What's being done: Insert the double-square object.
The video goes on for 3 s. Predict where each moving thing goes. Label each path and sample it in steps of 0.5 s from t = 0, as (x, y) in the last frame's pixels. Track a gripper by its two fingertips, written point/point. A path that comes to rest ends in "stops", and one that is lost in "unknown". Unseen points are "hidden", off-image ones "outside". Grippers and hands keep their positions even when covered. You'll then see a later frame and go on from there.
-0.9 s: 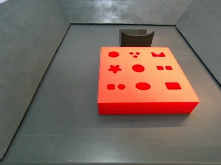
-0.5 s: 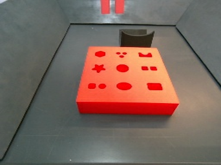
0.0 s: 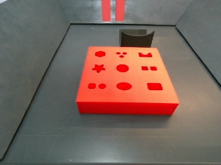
red double-square peg: (113, 3) (128, 13) (141, 24) (153, 34) (161, 44) (159, 49) (156, 52)
gripper: outside outside (150, 16)/(132, 17) (162, 30)/(146, 30) (170, 40)/(155, 40) (165, 48)/(150, 47) (161, 51)/(147, 50)

